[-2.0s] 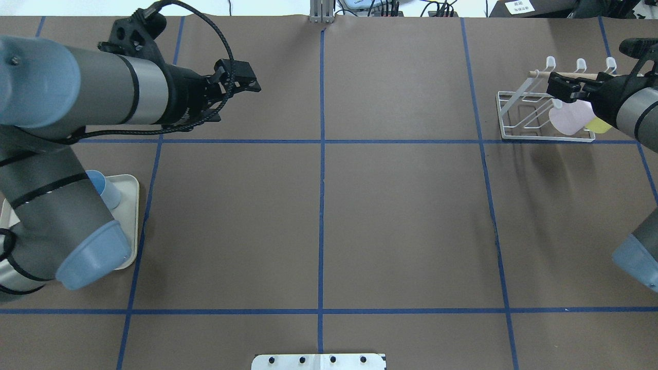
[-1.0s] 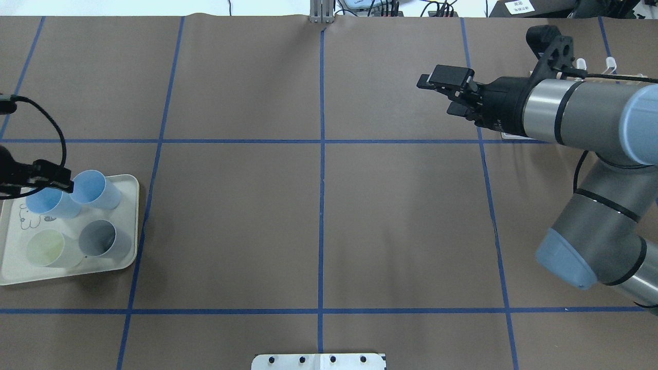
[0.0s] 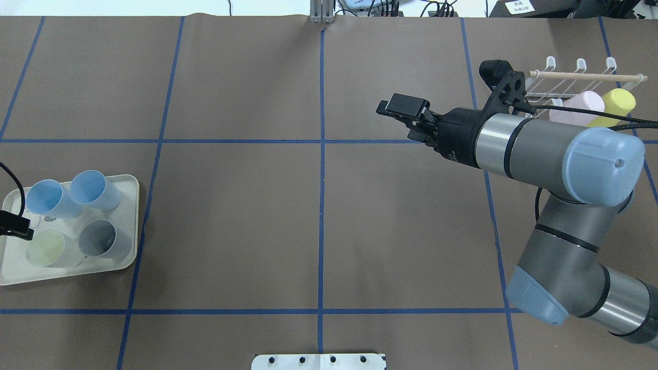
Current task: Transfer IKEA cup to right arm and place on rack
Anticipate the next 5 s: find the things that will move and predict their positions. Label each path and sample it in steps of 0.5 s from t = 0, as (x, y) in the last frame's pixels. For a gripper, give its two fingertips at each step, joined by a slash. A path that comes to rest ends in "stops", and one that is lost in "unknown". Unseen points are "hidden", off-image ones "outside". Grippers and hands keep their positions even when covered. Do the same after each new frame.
cream white cup: (54, 250) (54, 250) (54, 250) (53, 249) (41, 242) (19, 222) (10, 168) (54, 101) (122, 85) (192, 80) (253, 79)
robot's left gripper: outside/(31, 235) outside/(34, 239) (6, 247)/(49, 246) (24, 249)/(54, 248) (36, 252)/(37, 252) outside outside (29, 111)/(30, 110) (135, 90)/(135, 89) (203, 82)/(203, 80) (253, 111)/(252, 109)
robot's right gripper: (381, 108)/(409, 132) (381, 108)/(409, 131) (382, 108)/(410, 131) (383, 109)/(411, 132) (382, 108)/(410, 131) (381, 108)/(410, 131) (381, 108)/(409, 131) (379, 107)/(407, 130) (374, 99)/(397, 127) (371, 87)/(384, 124) (371, 86)/(380, 124)

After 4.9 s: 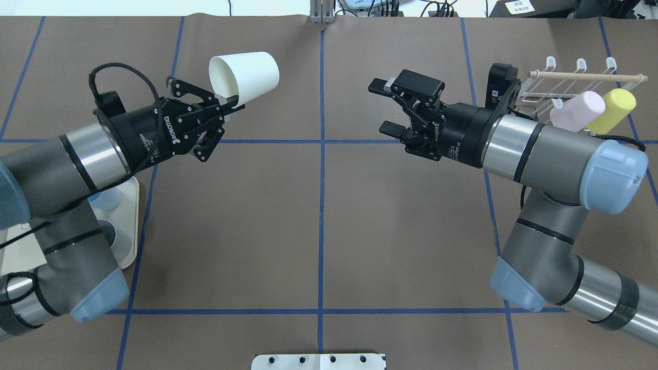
cream white cup: (245, 77) (280, 85) (315, 92) (334, 105) (351, 114) (362, 108) (374, 97) (385, 86) (431, 69) (484, 50) (536, 49)
robot's left gripper: (242, 101)/(242, 100) (296, 120)/(295, 118) (319, 119)/(318, 117) (338, 130)/(337, 129) (353, 141)/(352, 140) (360, 142)/(359, 141) (364, 150)/(359, 136) (363, 162)/(348, 123) (359, 159)/(350, 120) (353, 148)/(370, 115) (300, 116)/(329, 84)
robot's right gripper: (371, 86)/(381, 124) (365, 80)/(373, 120) (367, 72)/(371, 115) (365, 77)/(369, 119) (359, 81)/(364, 123) (357, 82)/(363, 124) (354, 90)/(359, 119) (377, 62)/(382, 90) (437, 23)/(444, 48) (480, 16)/(500, 32) (531, 26)/(561, 34)

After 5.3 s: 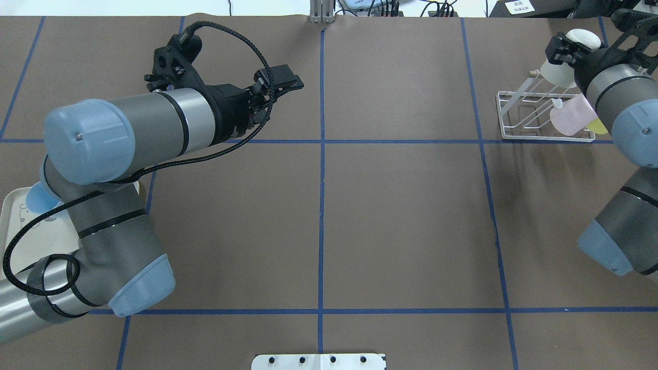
cream white cup: (568, 58) (571, 82) (570, 92) (555, 107) (545, 118) (545, 118) (545, 118) hidden (545, 118) stops
robot's left gripper: (269, 112)/(300, 83) (257, 115)/(287, 86) (255, 116)/(285, 88) (255, 117)/(285, 89) (255, 117)/(285, 89) (240, 105)/(271, 76) (159, 81)/(196, 59) (60, 120)/(100, 113) (5, 159)/(47, 162) outside/(32, 178) outside/(31, 183)
robot's right gripper: (558, 38)/(590, 44) (563, 66)/(597, 69) (558, 76)/(592, 79) (552, 82)/(585, 84) (540, 84)/(585, 87) (528, 73)/(574, 75) (501, 68)/(543, 76) (426, 64)/(459, 87) (366, 82)/(397, 112) (354, 97)/(385, 125) (354, 98)/(385, 126)

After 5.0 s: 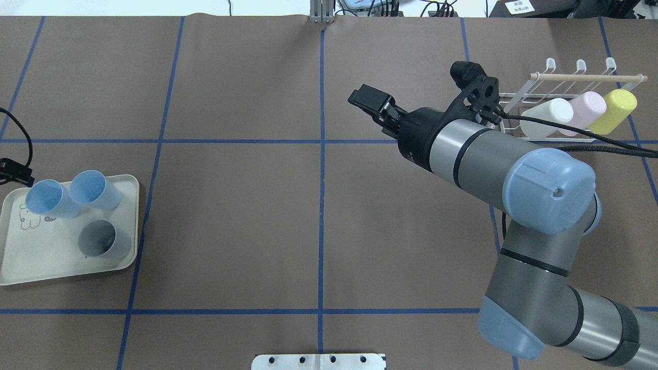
light blue cup: (53, 199) (53, 199) (53, 199) (52, 199) (33, 179) (8, 129) (31, 65) (92, 44) (161, 46) (220, 63) (263, 82)
robot's left gripper: outside/(31, 183) outside/(36, 187) (9, 191)/(47, 196) (28, 196)/(42, 198) (18, 187)/(20, 187) outside (0, 64)/(2, 64) (78, 59)/(80, 58) (148, 65)/(148, 64) (214, 82)/(214, 80) (269, 118)/(269, 116)
robot's right gripper: (354, 98)/(385, 126) (354, 97)/(385, 125) (354, 97)/(385, 125) (354, 98)/(385, 125) (354, 99)/(385, 126) (353, 98)/(383, 125) (350, 94)/(378, 122) (348, 88)/(372, 121) (346, 81)/(366, 117) (346, 74)/(360, 115) (349, 72)/(355, 114)

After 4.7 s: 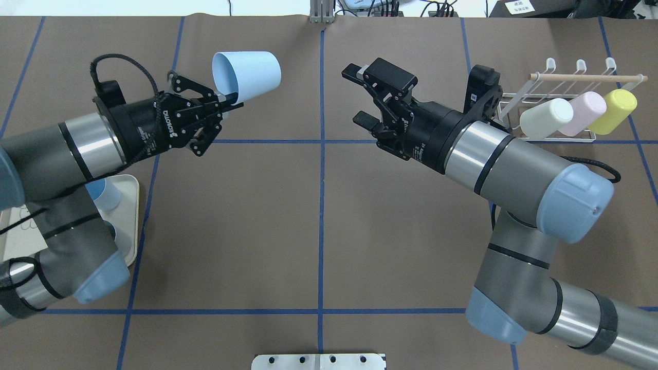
light blue cup: (247, 75) (278, 89) (306, 100) (327, 104) (335, 111) (339, 114) (343, 113) (350, 107) (398, 65) (456, 34) (540, 12)
robot's left gripper: (241, 99)/(241, 97) (289, 126)/(289, 124) (305, 128)/(304, 127) (328, 130)/(327, 128) (335, 137)/(334, 135) (340, 144)/(339, 142) (342, 148)/(339, 142) (342, 162)/(325, 125) (326, 158)/(315, 119) (258, 107)/(263, 68) (179, 61)/(199, 22)
robot's right gripper: (347, 72)/(356, 114) (351, 73)/(356, 115) (351, 74)/(355, 116) (348, 77)/(353, 118) (345, 82)/(350, 123) (345, 83)/(350, 122) (343, 87)/(348, 117) (352, 76)/(357, 105) (397, 34)/(407, 61) (457, 5)/(479, 24) outside

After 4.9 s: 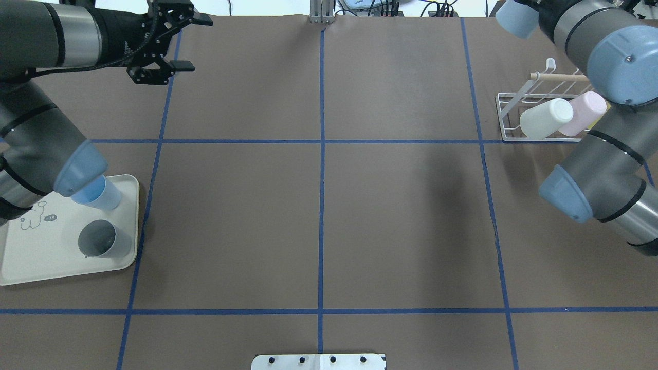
light blue cup: (522, 12) (599, 11) (618, 20) (618, 27) (619, 34) (618, 47) (612, 59) (599, 74) stops
robot's left gripper: (195, 66)/(211, 24) (151, 63)/(178, 30) (146, 64)/(174, 33) (143, 69)/(171, 37) (142, 70)/(170, 38) (143, 70)/(171, 39) (144, 71)/(172, 39) (145, 71)/(172, 40) (140, 73)/(168, 42) (78, 82)/(111, 62) (20, 133)/(58, 124)
robot's right gripper: outside outside (613, 0)/(647, 2) (616, 7)/(649, 8) (607, 18)/(640, 19) (606, 33)/(638, 33) (601, 42)/(634, 42) (594, 48)/(637, 46) (605, 18)/(648, 18) outside/(623, 4) outside/(564, 22)

